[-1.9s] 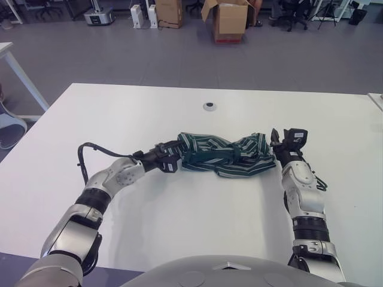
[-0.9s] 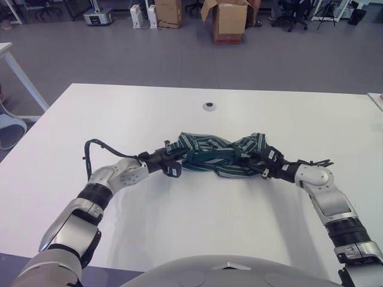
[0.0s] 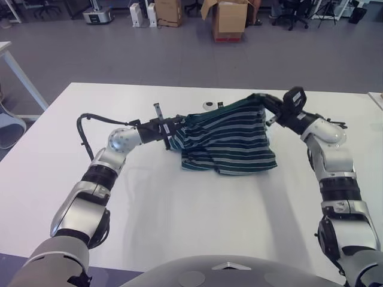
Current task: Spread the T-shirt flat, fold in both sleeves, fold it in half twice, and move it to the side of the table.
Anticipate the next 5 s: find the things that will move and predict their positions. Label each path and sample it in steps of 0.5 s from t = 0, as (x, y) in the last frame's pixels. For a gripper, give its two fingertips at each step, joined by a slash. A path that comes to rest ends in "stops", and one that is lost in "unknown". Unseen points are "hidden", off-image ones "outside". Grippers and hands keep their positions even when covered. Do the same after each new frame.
green striped T-shirt: (228, 138) (214, 105) (212, 36) (209, 83) (202, 169) (203, 212) (208, 206) (211, 202) (210, 201) (211, 199) (213, 195)
left gripper: (187, 118)/(187, 124) (180, 67)/(179, 70) (147, 0)/(148, 0) (160, 59)/(159, 61) (158, 217)/(156, 222) (160, 252)/(145, 271) (168, 170)/(166, 183) (178, 125)/(180, 132) (181, 127)/(180, 131) (174, 116)/(174, 122) (178, 125)/(177, 131)
right gripper: (258, 99)/(261, 94) (262, 60)/(264, 56) (290, 0)/(290, 0) (274, 55)/(276, 48) (259, 203)/(261, 194) (270, 229)/(267, 212) (251, 173)/(251, 162) (238, 140)/(240, 132) (237, 134)/(240, 125) (242, 121)/(246, 109) (238, 138)/(240, 125)

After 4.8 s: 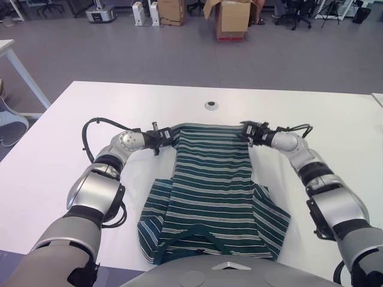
green striped T-shirt: (211, 199) (215, 191) (218, 186) (218, 186) (217, 185) (213, 181) (205, 176) stops
left gripper: (180, 134)/(178, 138) (176, 115)/(175, 123) (173, 126)/(171, 136) (172, 174)/(166, 184) (176, 174)/(171, 183) (171, 163)/(169, 171) (156, 145)/(153, 155) (132, 169)/(136, 172) (124, 173)/(130, 176) (124, 168)/(127, 170) (128, 181)/(135, 187)
right gripper: (238, 135)/(240, 123) (238, 141)/(240, 127) (237, 149)/(239, 136) (236, 160)/(239, 147) (236, 162)/(239, 149) (236, 158)/(241, 147) (240, 148)/(247, 139) (259, 159)/(268, 155) (260, 159)/(269, 156) (260, 160)/(269, 157) (261, 163)/(270, 161)

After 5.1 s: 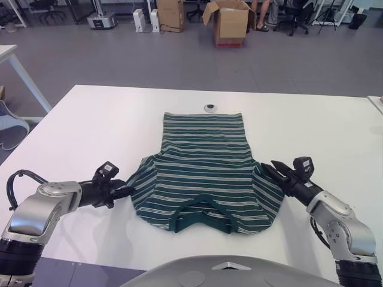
green striped T-shirt: (206, 176) (205, 176) (200, 175) (204, 175) (208, 175) (208, 175) (208, 175) (220, 172) stops
left gripper: (128, 183)/(136, 190) (130, 175)/(132, 178) (129, 166)/(130, 169) (157, 168)/(159, 171) (186, 170)/(187, 173) (159, 167)/(159, 175) (161, 173)/(160, 181) (160, 174)/(162, 180) (161, 176)/(164, 181) (162, 181)/(162, 190) (178, 189)/(176, 200)
right gripper: (261, 163)/(271, 160) (259, 163)/(269, 160) (260, 163)/(270, 160) (260, 163)/(270, 161) (260, 164)/(270, 161) (266, 191)/(275, 188) (270, 196)/(272, 193) (287, 179)/(289, 176) (255, 172)/(257, 169) (271, 169)/(275, 161) (270, 189)/(269, 174)

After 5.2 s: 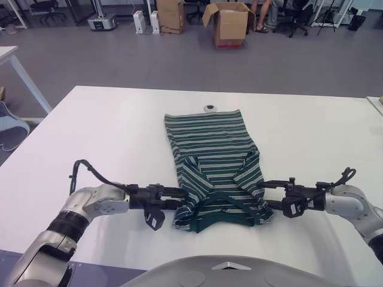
green striped T-shirt: (217, 171) (212, 177) (209, 189) (211, 157) (209, 157) (203, 164) (197, 171) (199, 176) (202, 180) (206, 184) (206, 185)
left gripper: (189, 193)/(186, 204) (179, 201)/(178, 205) (167, 221)/(164, 226) (183, 132)/(182, 136) (172, 132)/(171, 136) (179, 135)/(178, 141) (185, 138)/(185, 146) (184, 155)/(182, 165) (181, 175)/(177, 188) (178, 196)/(173, 211) (188, 205)/(183, 210)
right gripper: (262, 203)/(256, 185) (250, 212)/(247, 207) (258, 206)/(257, 200) (250, 131)/(251, 127) (242, 124)/(241, 120) (235, 132)/(236, 126) (229, 140)/(231, 132) (233, 161)/(234, 149) (241, 186)/(239, 170) (248, 210)/(245, 191) (239, 207)/(236, 199)

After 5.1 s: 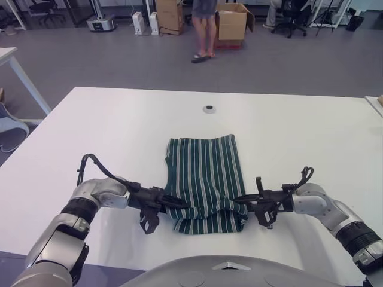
green striped T-shirt: (206, 185) (205, 201) (209, 193) (211, 197) (210, 196) (210, 196) (209, 196) (212, 184) (214, 173) (196, 161) (164, 149)
left gripper: (190, 206)/(186, 209) (197, 238)/(189, 244) (174, 188)/(173, 194) (184, 227)/(179, 246) (189, 229)/(181, 246) (194, 231)/(184, 245) (199, 233)/(186, 245) (193, 204)/(185, 214) (187, 176)/(184, 182) (170, 158)/(170, 162) (146, 146)/(149, 150)
right gripper: (236, 205)/(233, 200) (241, 218)/(239, 207) (245, 204)/(245, 197) (247, 210)/(246, 203) (245, 209)/(245, 202) (244, 208)/(244, 202) (242, 207)/(242, 201) (247, 192)/(247, 187) (251, 178)/(251, 173) (257, 161)/(257, 156) (263, 142)/(263, 136)

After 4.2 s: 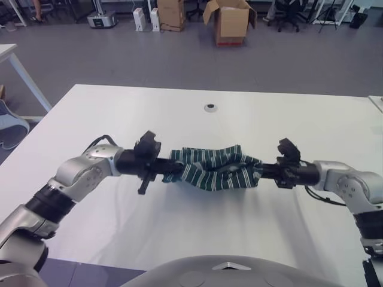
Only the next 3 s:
green striped T-shirt: (215, 168) (183, 156) (151, 144) (119, 133) (109, 135) (105, 136) (105, 136)
left gripper: (184, 165)/(183, 170) (160, 153)/(162, 157) (136, 142)/(140, 145) (113, 130)/(119, 133) (142, 120)/(149, 119) (160, 121)/(167, 118) (170, 129)/(177, 126)
right gripper: (253, 172)/(253, 167) (260, 153)/(259, 148) (266, 134)/(266, 129) (272, 115)/(272, 109) (262, 122)/(268, 122) (261, 126)/(270, 128) (266, 127)/(275, 128)

